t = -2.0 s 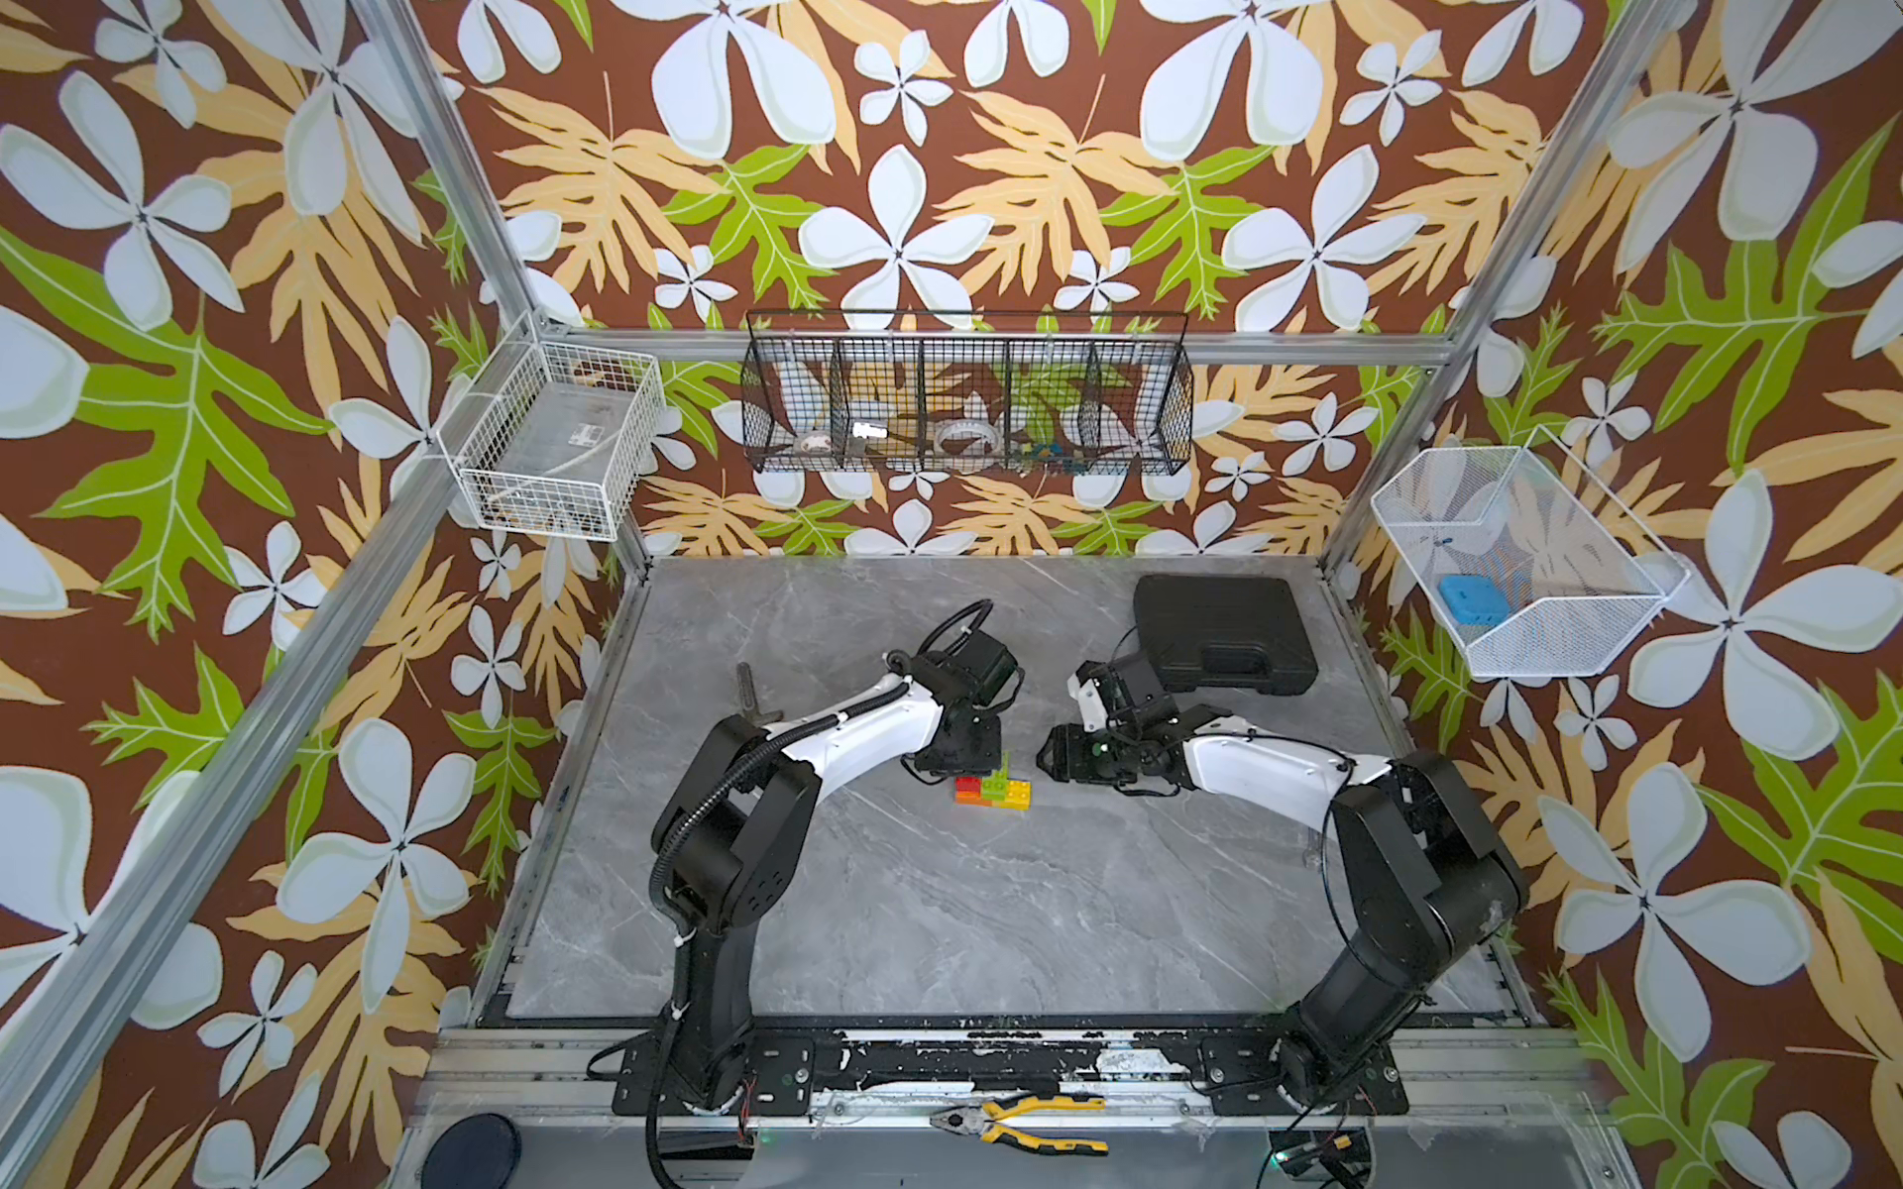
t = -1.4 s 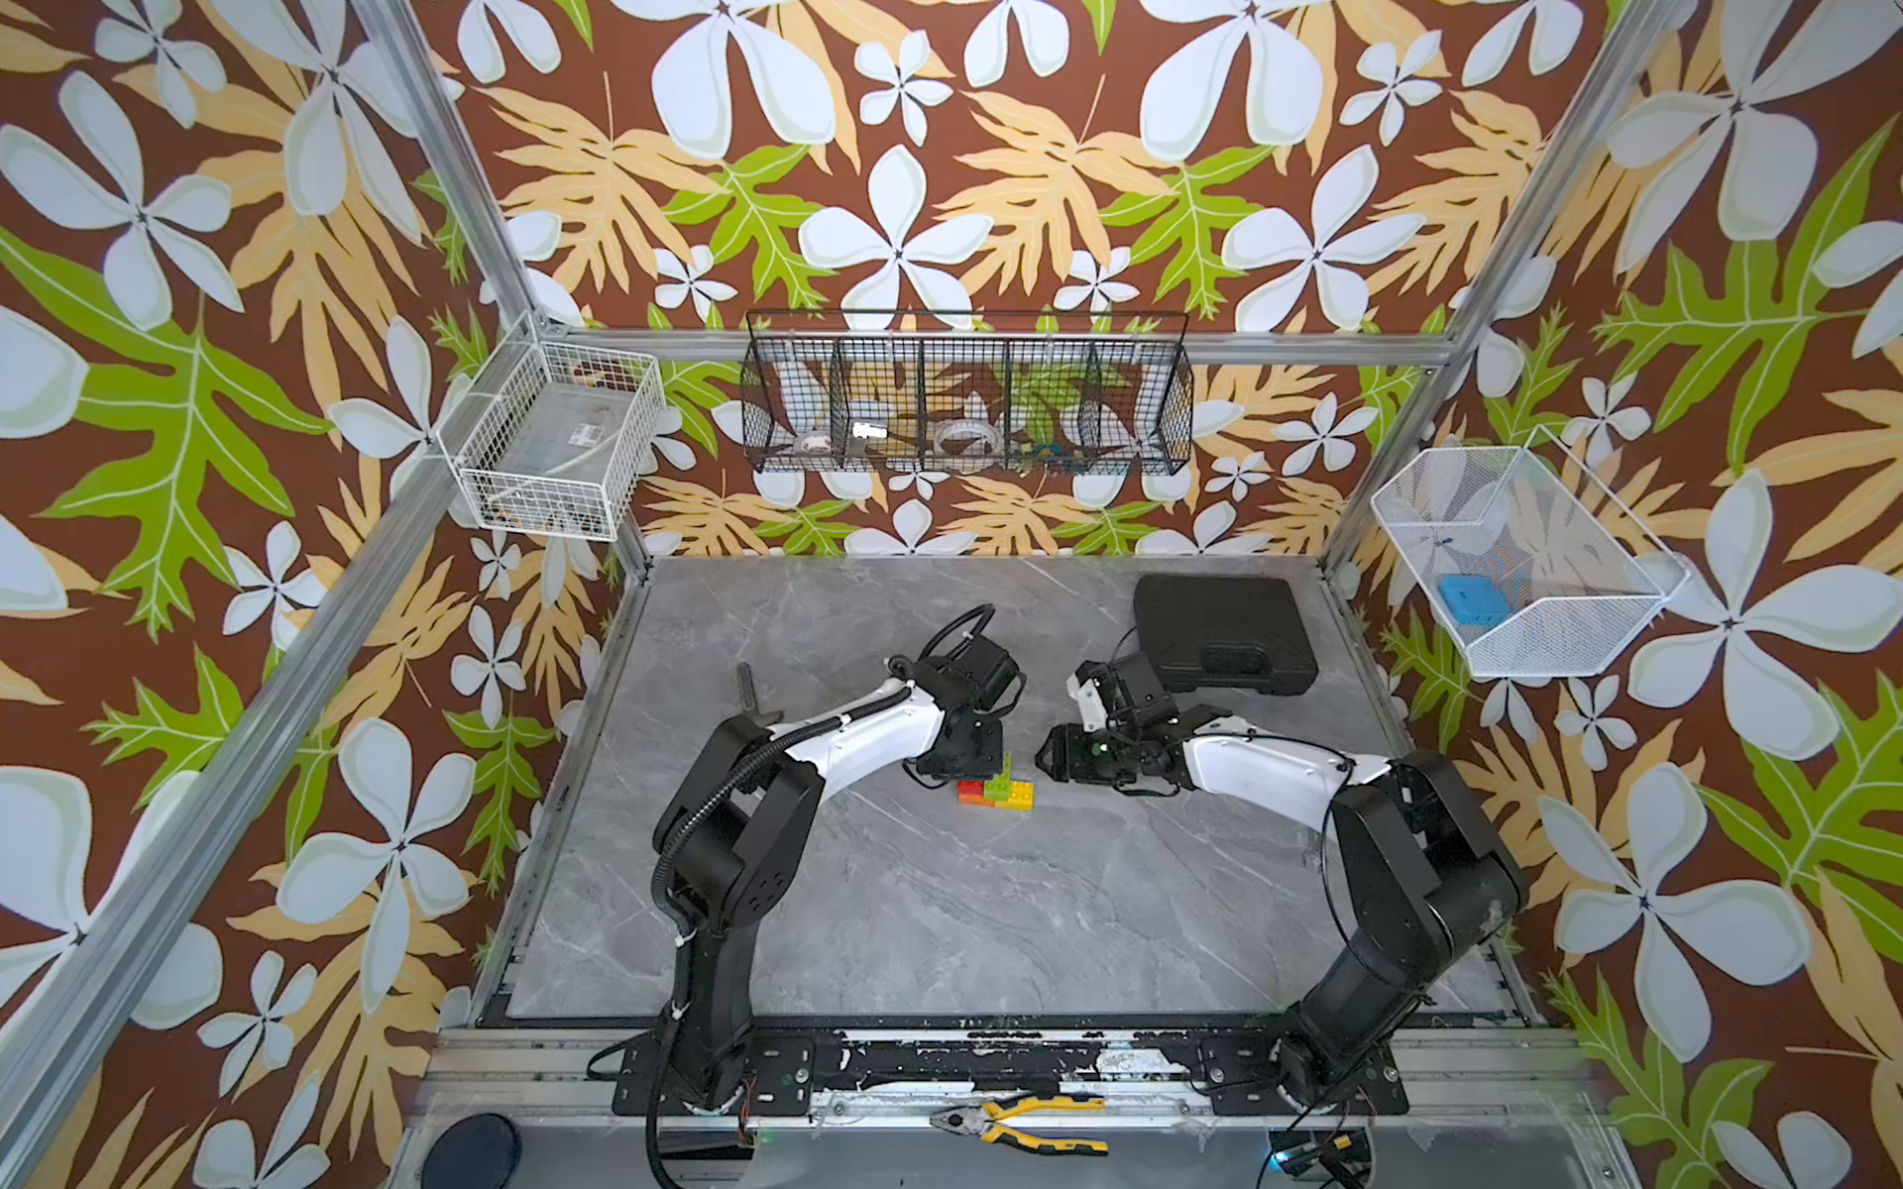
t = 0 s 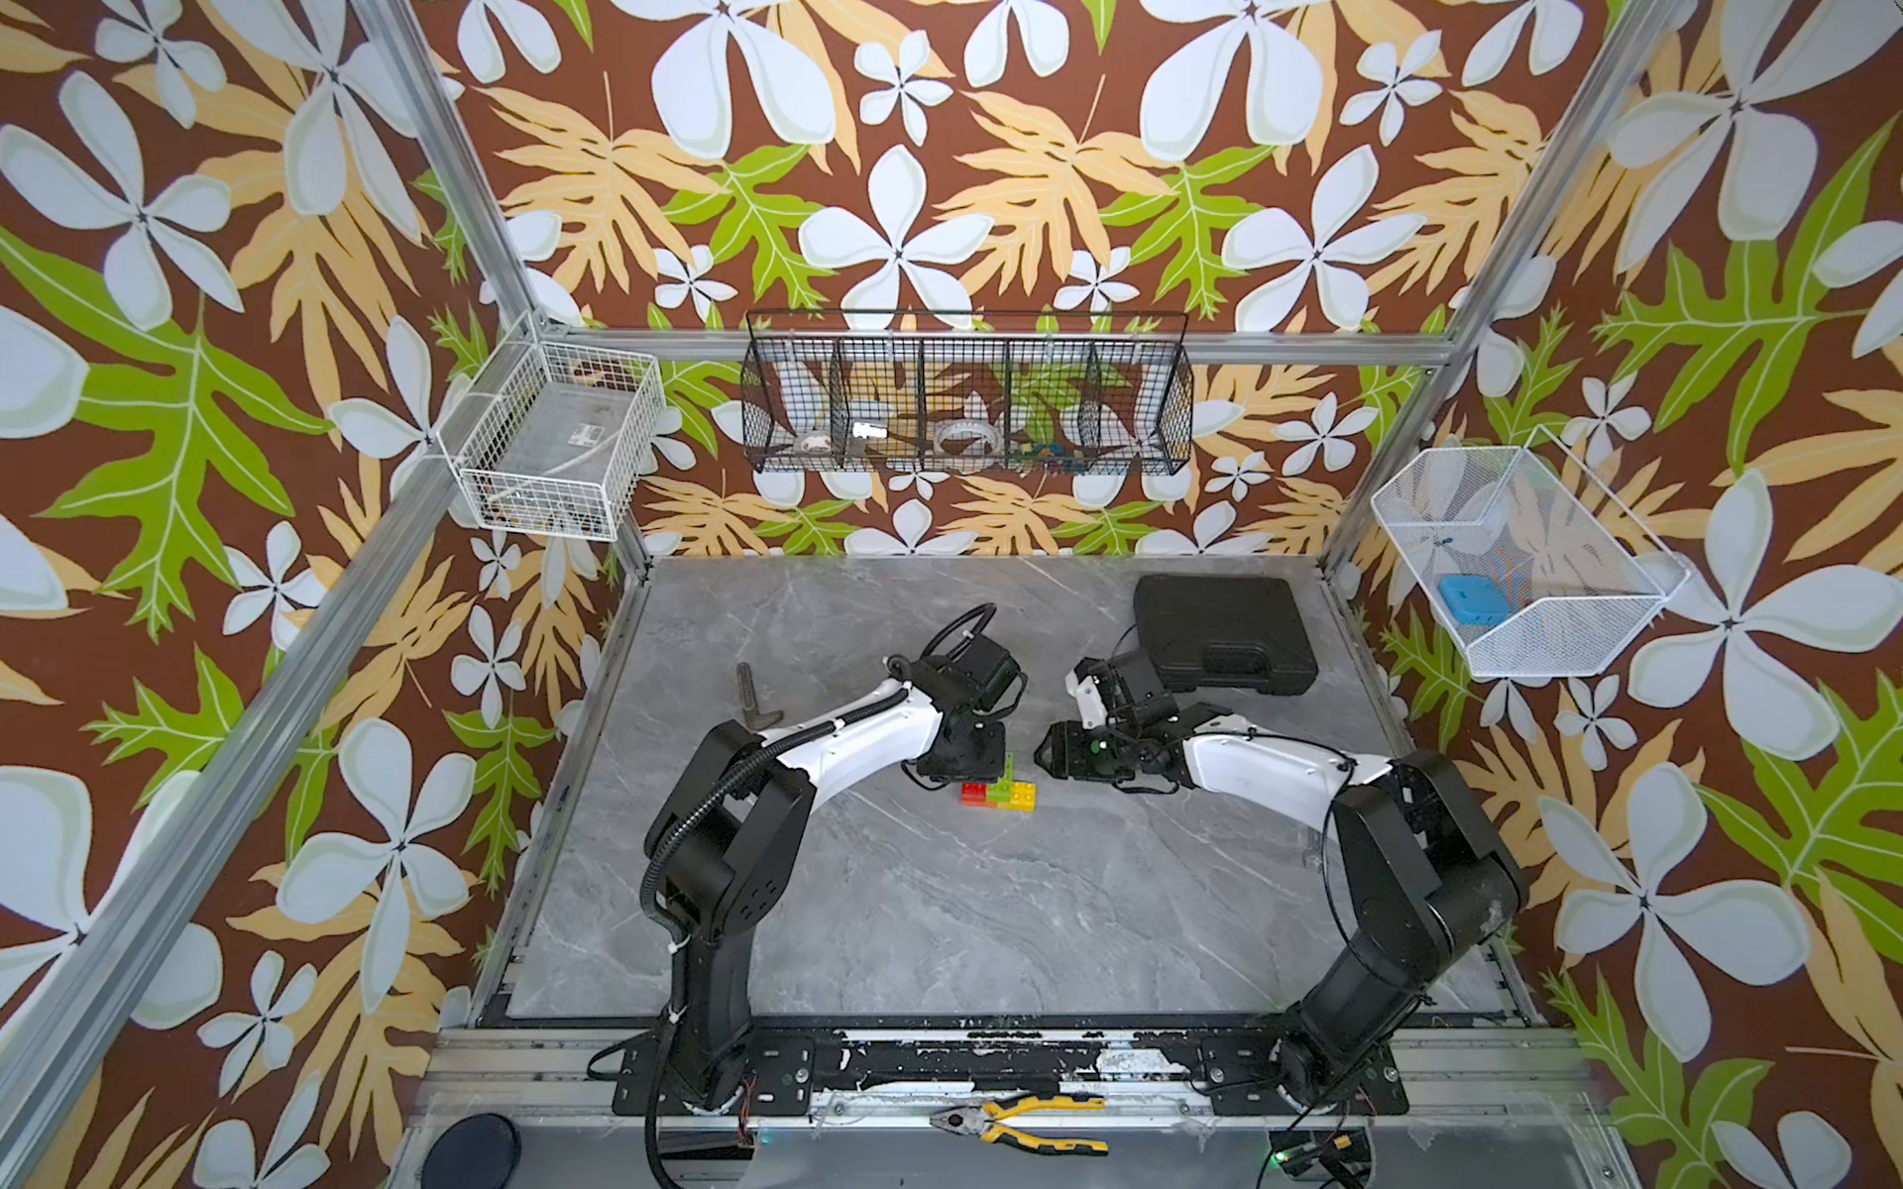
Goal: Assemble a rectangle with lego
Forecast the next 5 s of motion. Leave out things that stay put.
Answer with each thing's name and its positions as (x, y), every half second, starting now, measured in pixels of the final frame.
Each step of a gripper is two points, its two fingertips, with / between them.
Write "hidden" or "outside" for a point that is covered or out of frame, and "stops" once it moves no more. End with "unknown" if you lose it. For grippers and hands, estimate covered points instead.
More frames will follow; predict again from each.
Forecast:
robot's left gripper: (963, 773)/(991, 773) (959, 765)/(989, 765) (948, 789)/(976, 789) (964, 786)/(985, 786) (954, 793)/(970, 793) (943, 777)/(963, 775) (928, 782)/(949, 779) (916, 770)/(936, 767) (883, 769)/(904, 765) (826, 769)/(846, 760) (827, 770)/(846, 762)
robot's right gripper: (1036, 759)/(1067, 762) (1036, 758)/(1067, 762) (1037, 758)/(1068, 761) (1036, 759)/(1067, 762) (1034, 758)/(1065, 762) (1057, 733)/(1083, 736) (1052, 752)/(1073, 754) (1032, 785)/(1054, 785) (993, 777)/(1029, 753) (947, 787)/(974, 737) (952, 809)/(975, 760)

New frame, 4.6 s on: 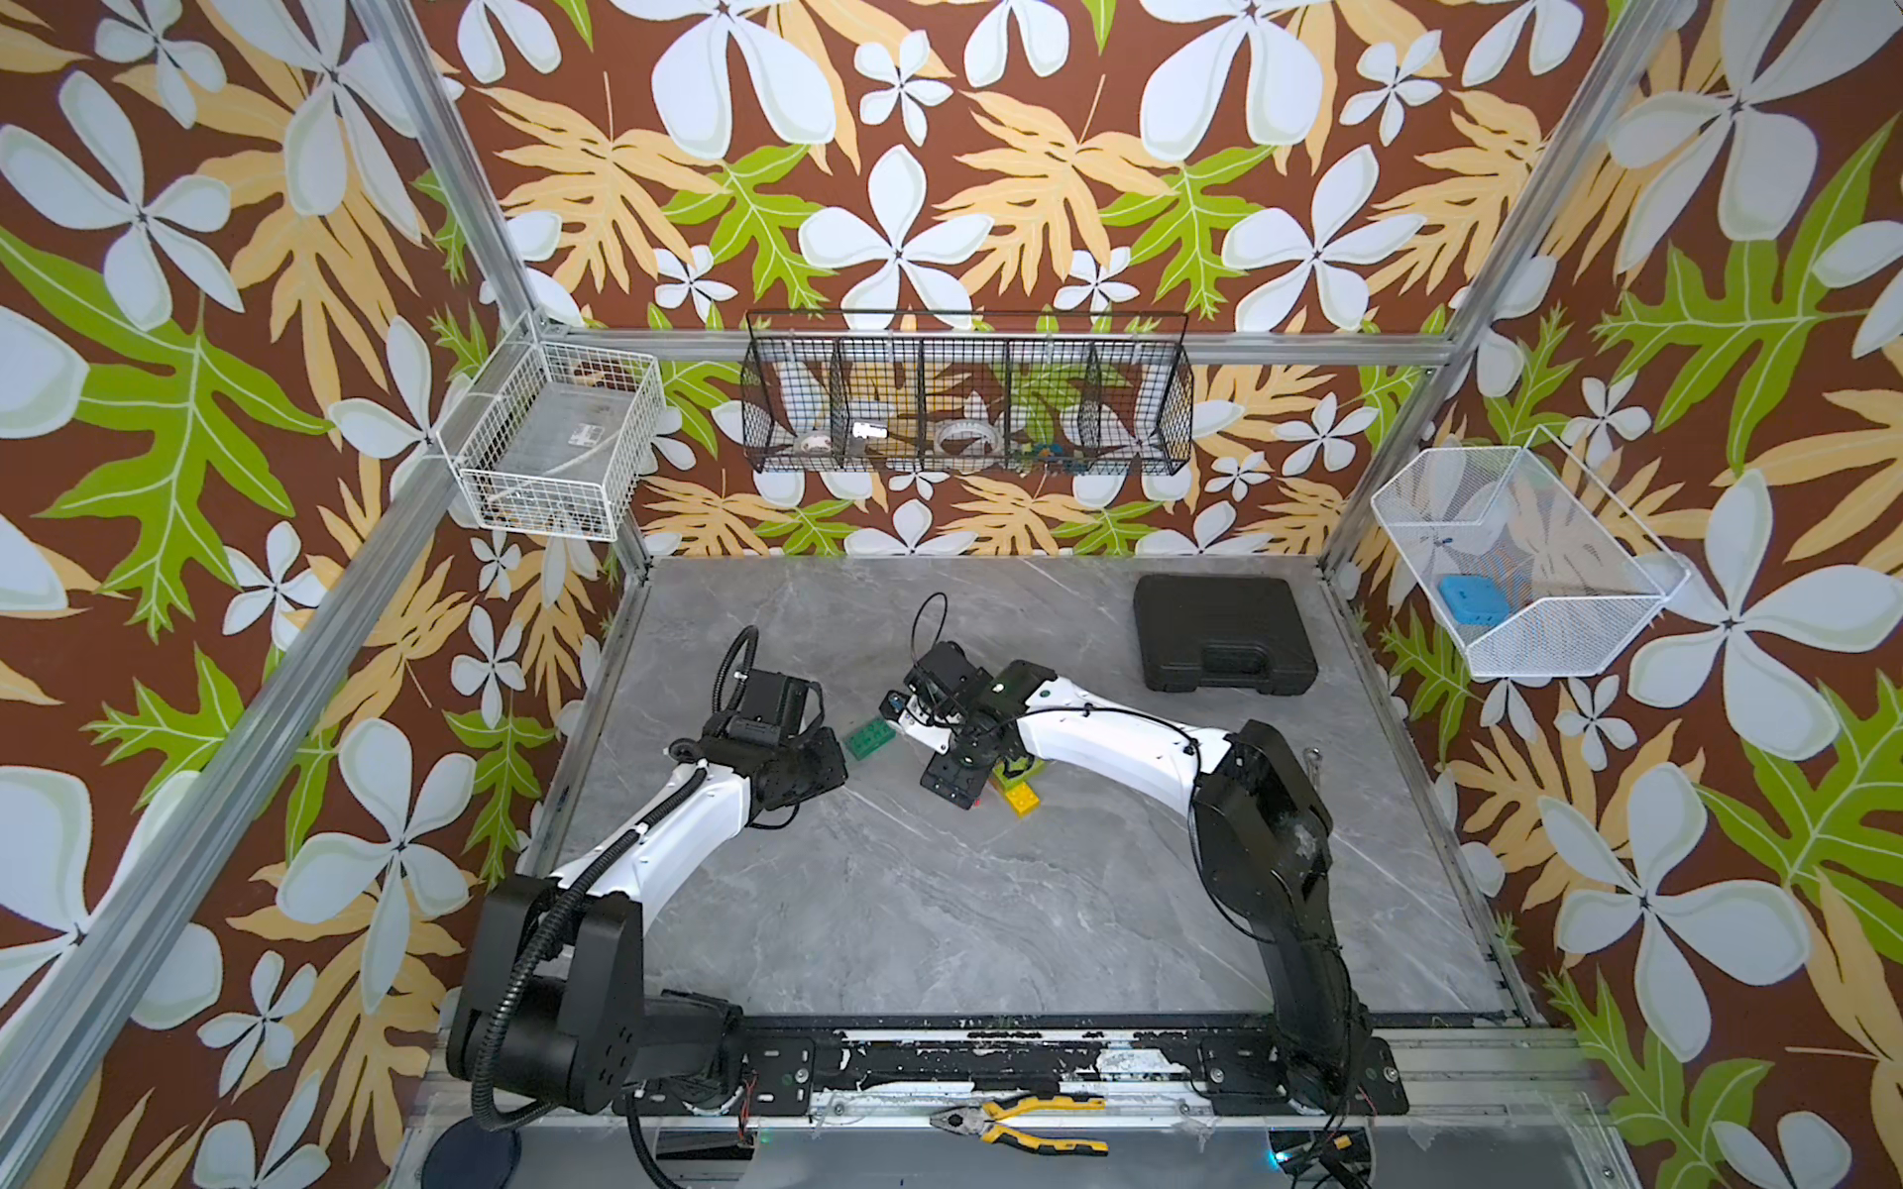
robot's left gripper: (823, 773)/(843, 764) (828, 771)/(847, 762) (830, 768)/(849, 760) (819, 760)/(838, 752) (813, 768)/(833, 759) (808, 774)/(827, 766) (809, 775)/(828, 766) (818, 758)/(836, 750) (889, 761)/(903, 756) stops
robot's right gripper: (943, 790)/(970, 740) (955, 809)/(977, 761) (950, 805)/(971, 759) (941, 833)/(964, 803) (922, 863)/(961, 821) (933, 911)/(959, 858) (931, 904)/(952, 860) (953, 790)/(974, 771) (971, 742)/(992, 726) (991, 760)/(1011, 743) (990, 763)/(1009, 745)

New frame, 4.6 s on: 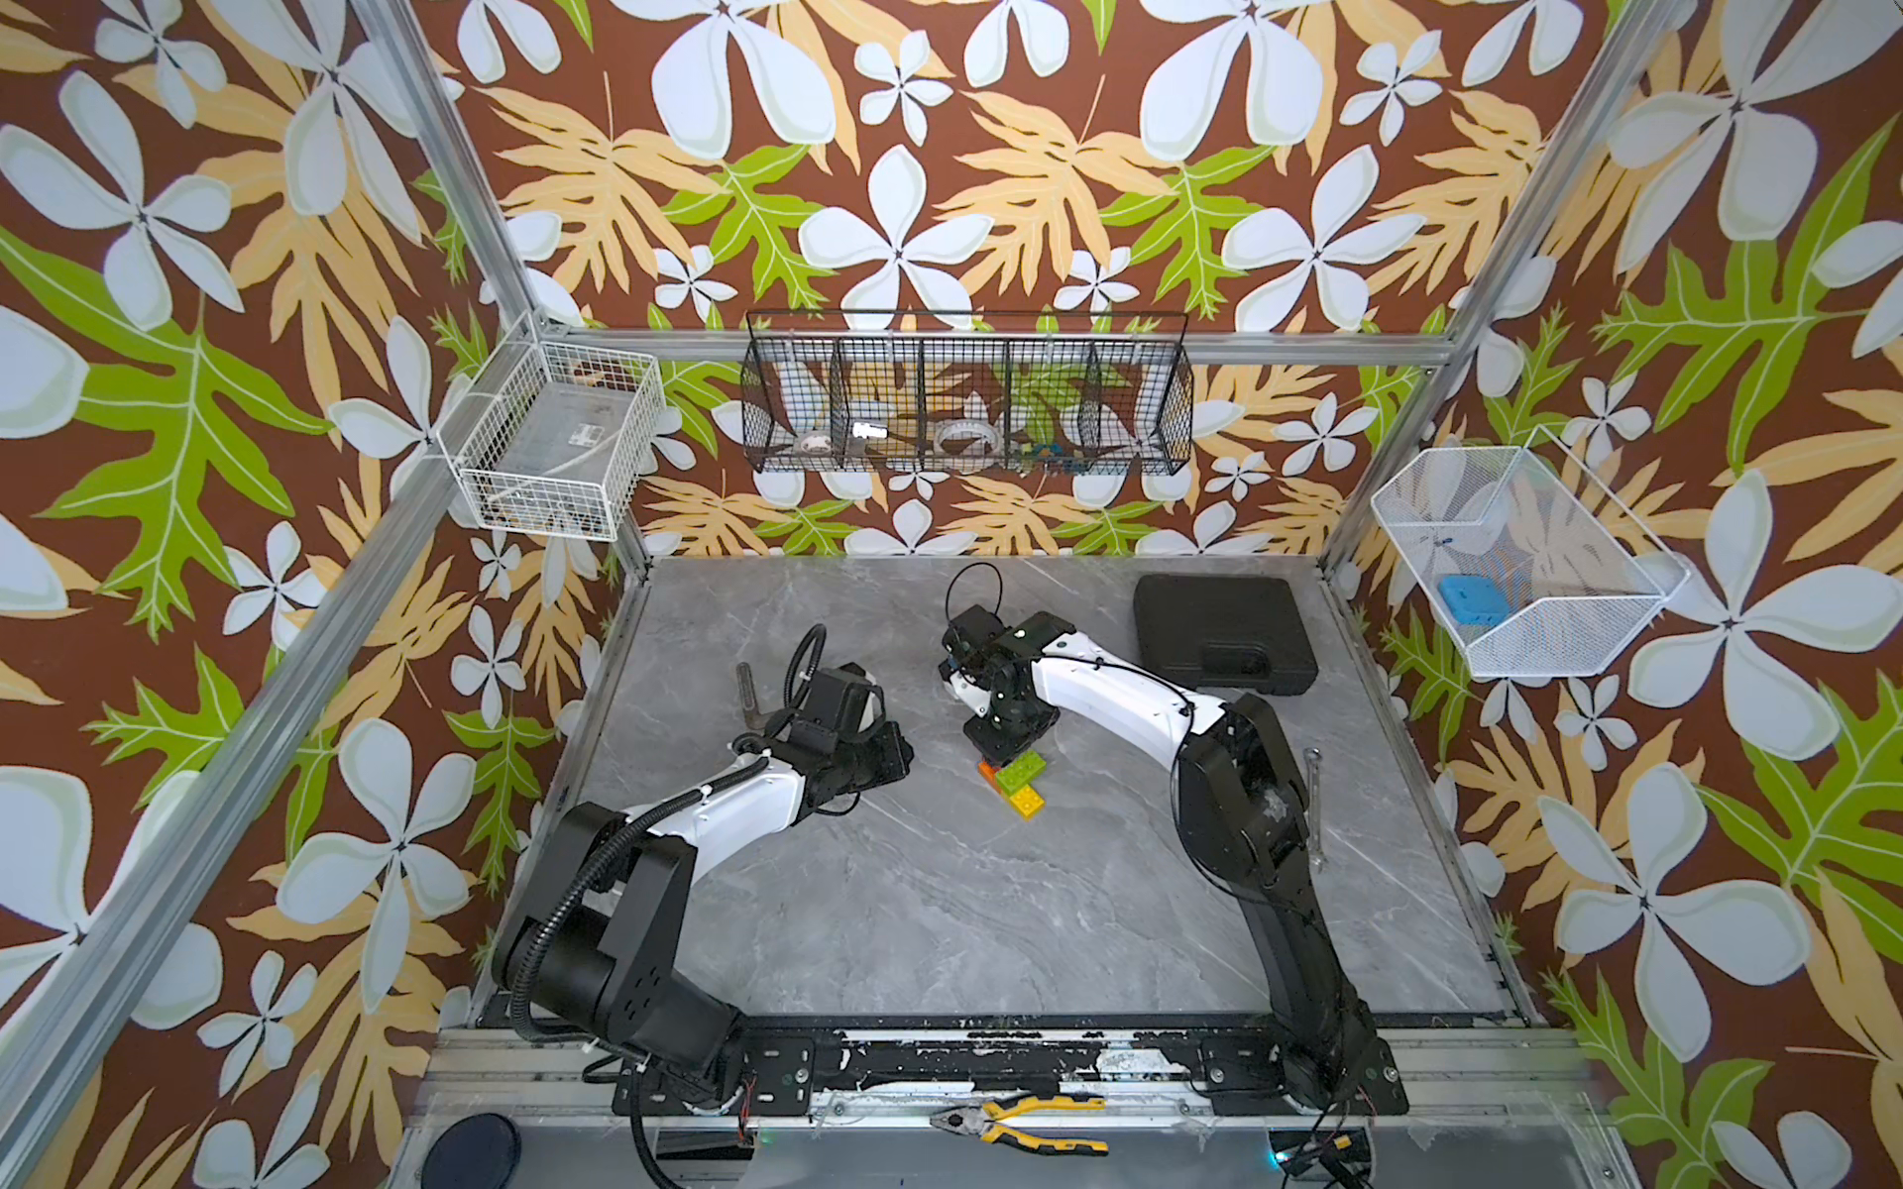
robot's left gripper: (900, 757)/(913, 753) (901, 757)/(913, 753) (901, 757)/(913, 753) (902, 755)/(914, 752) (901, 759)/(913, 755) (901, 759)/(912, 756) (900, 759)/(912, 755) (901, 758)/(912, 754) (898, 755)/(910, 751) (775, 734)/(788, 726) (761, 748)/(784, 732)
robot's right gripper: (992, 760)/(1011, 743) (991, 766)/(1010, 749) (991, 768)/(1010, 751) (986, 775)/(1005, 757) (987, 790)/(1007, 772) (988, 791)/(1008, 773) (983, 784)/(1006, 763) (977, 791)/(1009, 763) (964, 774)/(1001, 742) (859, 735)/(903, 709) (849, 742)/(894, 714)

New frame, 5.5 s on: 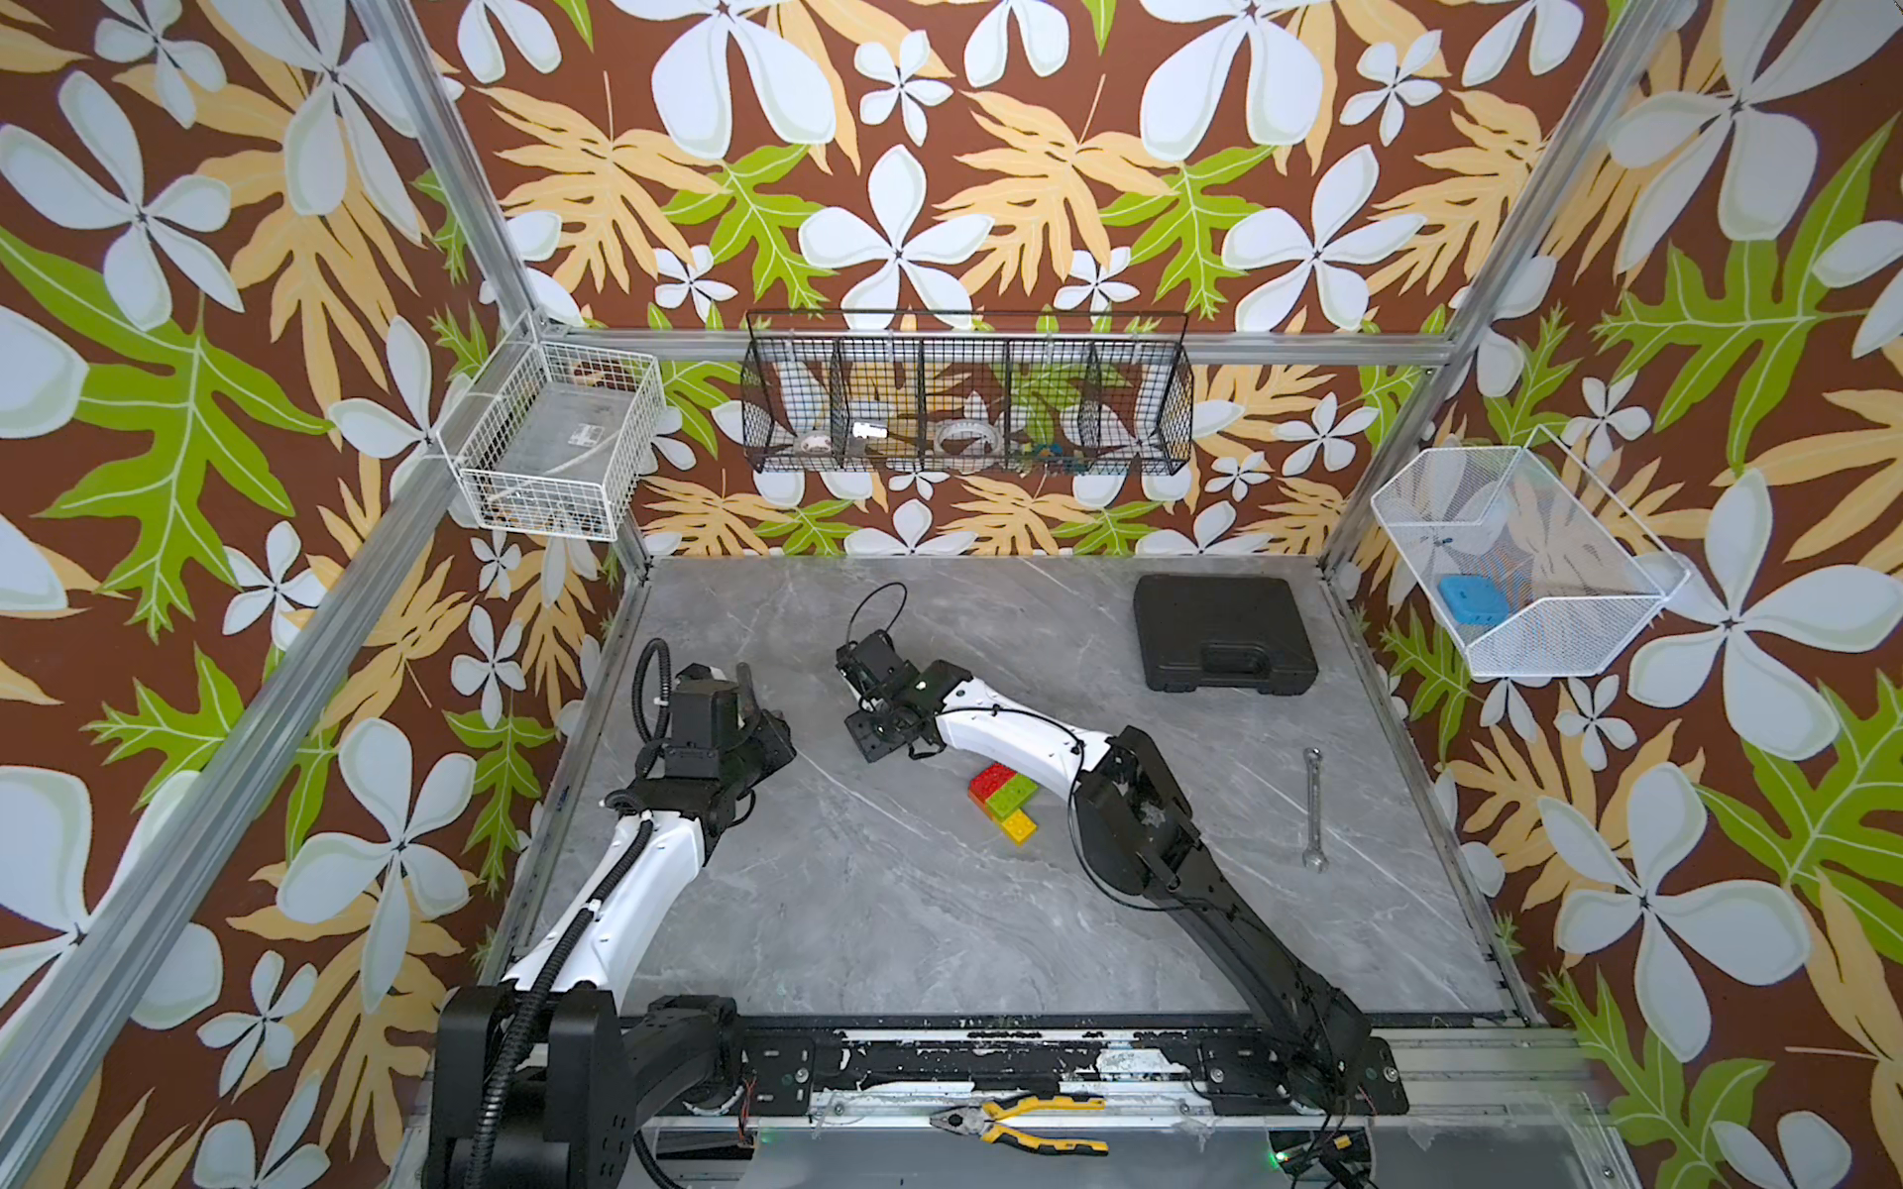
robot's left gripper: (764, 742)/(786, 727) (768, 739)/(788, 726) (775, 740)/(795, 727) (791, 745)/(811, 733) (767, 736)/(801, 717) (721, 750)/(770, 717) (731, 753)/(781, 721) (736, 751)/(786, 719) (739, 749)/(787, 718) (743, 740)/(787, 712) (865, 757)/(911, 748)
robot's right gripper: (859, 739)/(886, 722) (860, 787)/(888, 768) (887, 852)/(914, 830) (899, 875)/(929, 844) (898, 860)/(939, 824) (903, 866)/(945, 830) (901, 870)/(937, 835) (901, 876)/(937, 840) (903, 878)/(938, 843) (904, 862)/(929, 835) (1012, 808)/(1040, 786)

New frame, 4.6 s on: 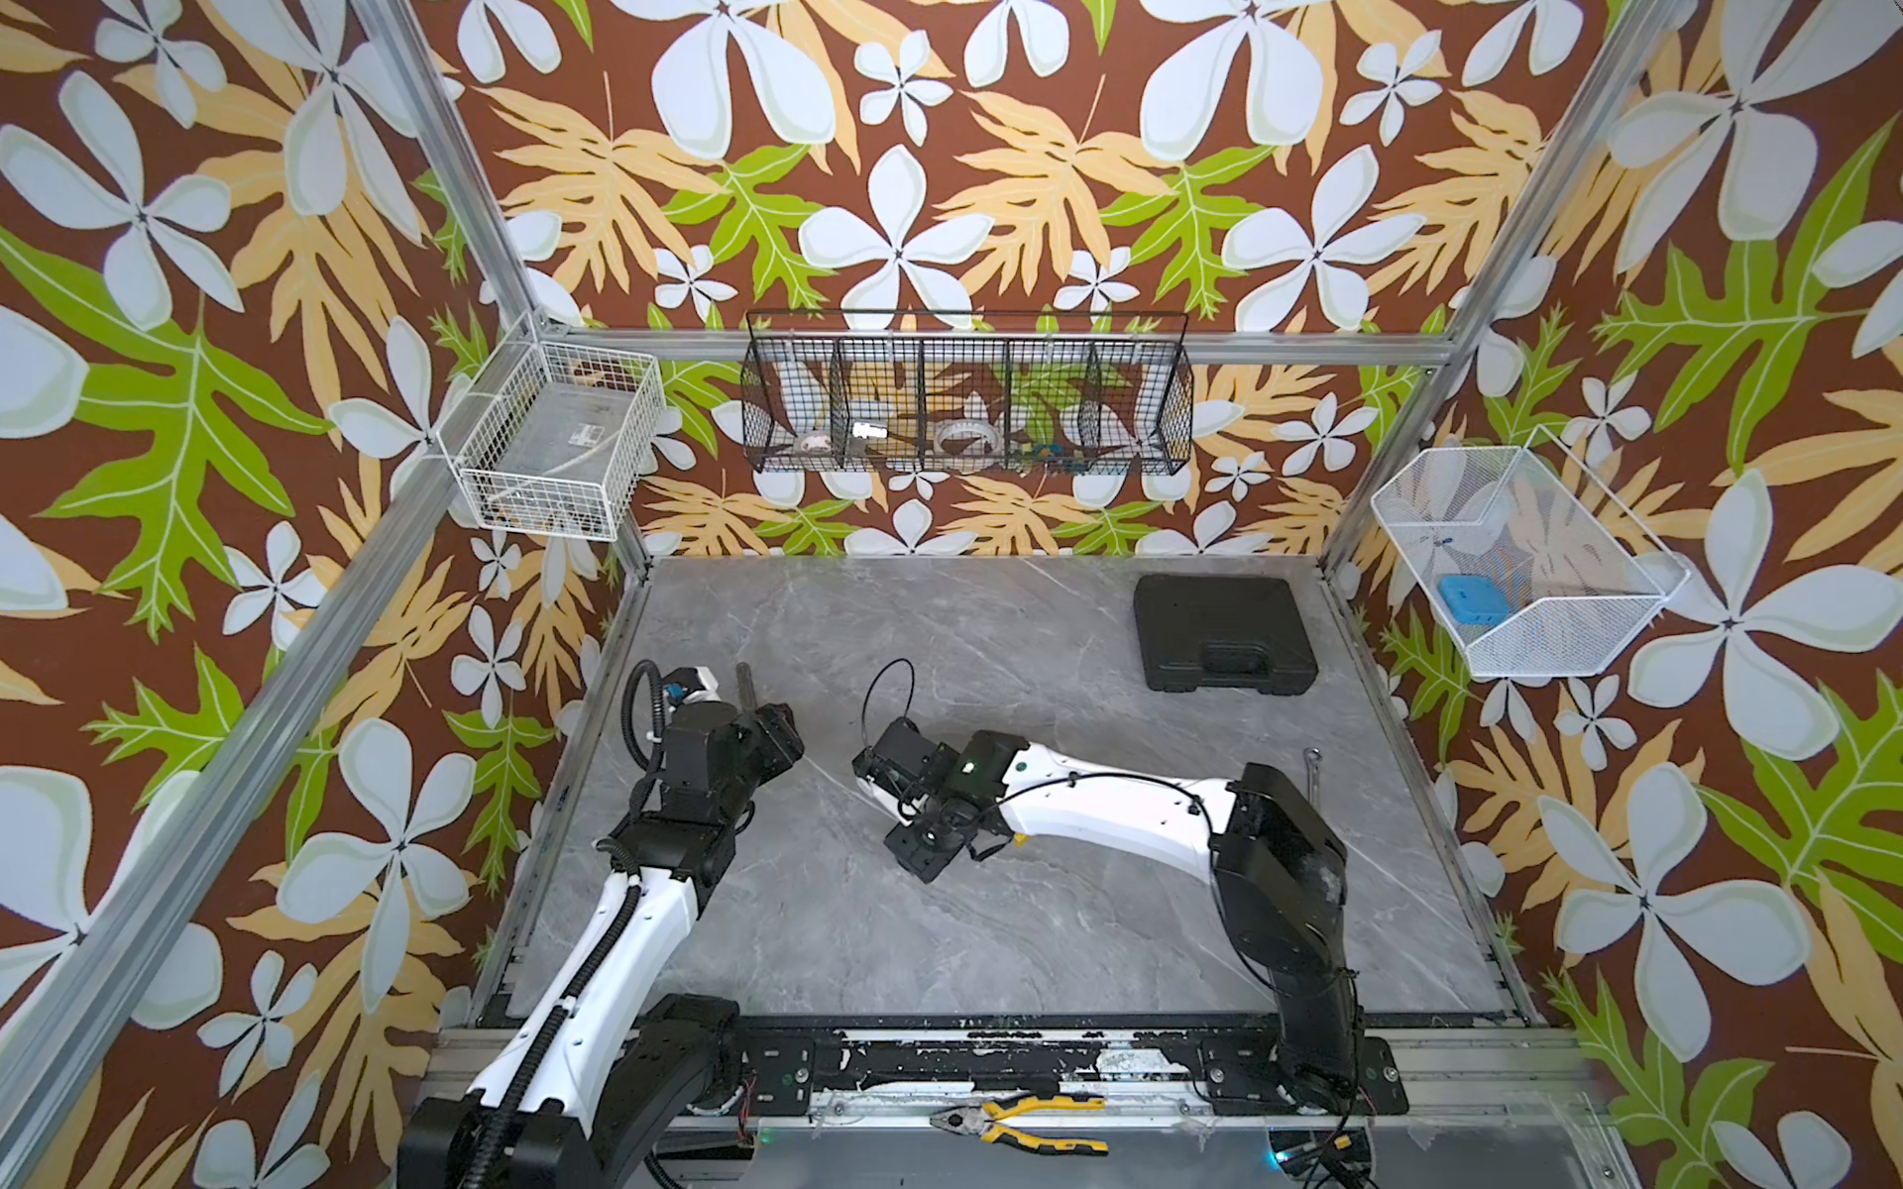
robot's left gripper: (746, 736)/(790, 710) (879, 764)/(925, 756) (905, 782)/(956, 775) stops
robot's right gripper: (908, 859)/(933, 832) (1022, 808)/(1049, 787) (1014, 825)/(1038, 801) stops

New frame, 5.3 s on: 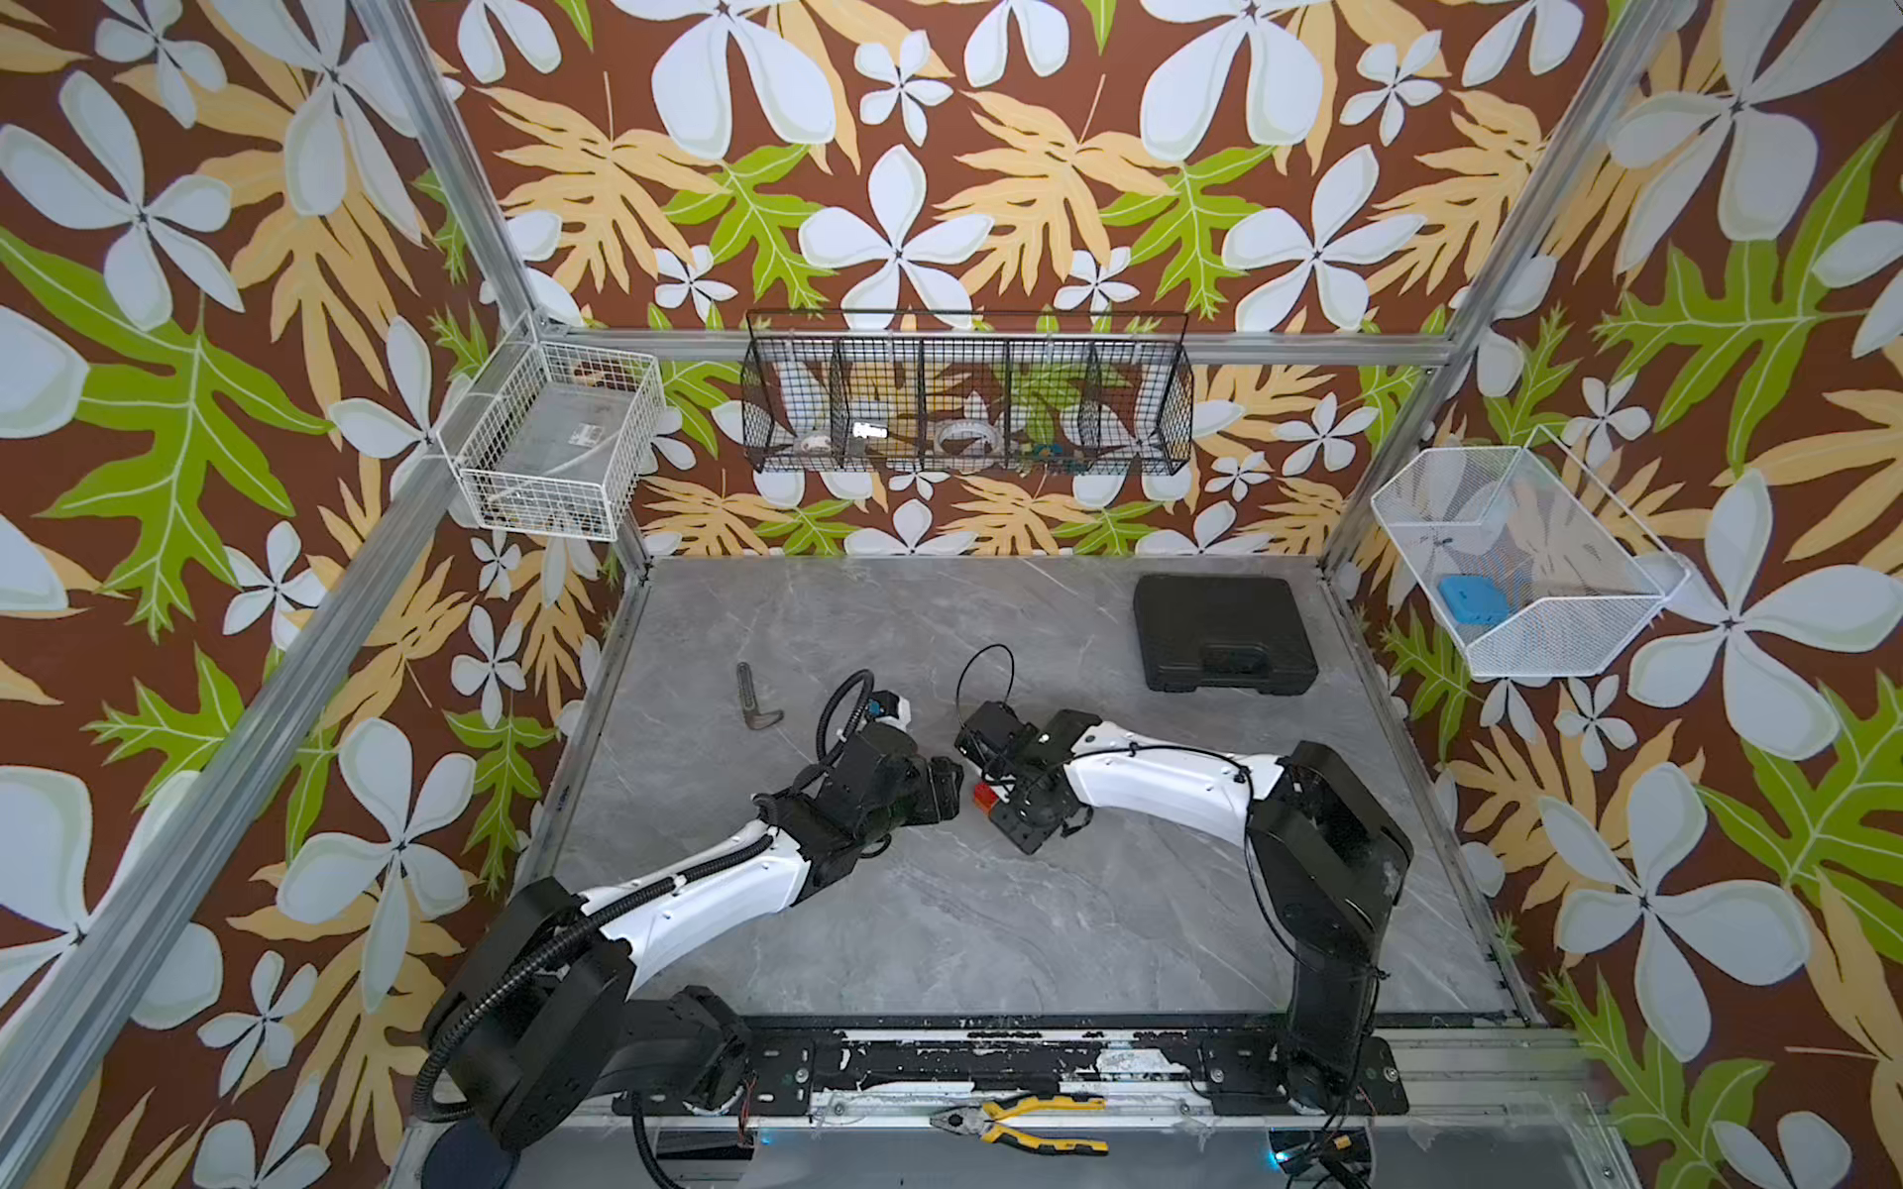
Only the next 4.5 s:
red lego brick: (993, 788) (993, 789) (992, 792) (991, 793) (993, 791) (993, 791) (992, 791) (985, 788) (959, 778) (928, 776)
lime, orange and yellow lego assembly: (1011, 811) (1011, 813) (1010, 816) (1008, 817) (1008, 814) (1008, 814) (1006, 814) (1001, 810) (980, 791) (951, 782)
dark green lego brick: hidden hidden hidden hidden (1029, 826) (1029, 826) (1029, 826) (1026, 821) (1006, 795) (975, 776)
robot's left gripper: (910, 778)/(961, 772) (909, 778)/(959, 773) (909, 778)/(959, 773) (908, 777)/(959, 772) (897, 746)/(951, 735) (935, 754)/(990, 740) (945, 767)/(998, 752) (935, 758)/(988, 742) (907, 758)/(961, 741) (889, 759)/(944, 739)
robot's right gripper: (1021, 835)/(1045, 810) (1019, 838)/(1046, 810) (1015, 845)/(1047, 811) (1010, 842)/(1047, 805) (1017, 814)/(1059, 790) (1063, 878)/(1091, 878) (1040, 867)/(1067, 868) (1037, 844)/(1064, 845) (1017, 811)/(1043, 807) (989, 780)/(1013, 772)

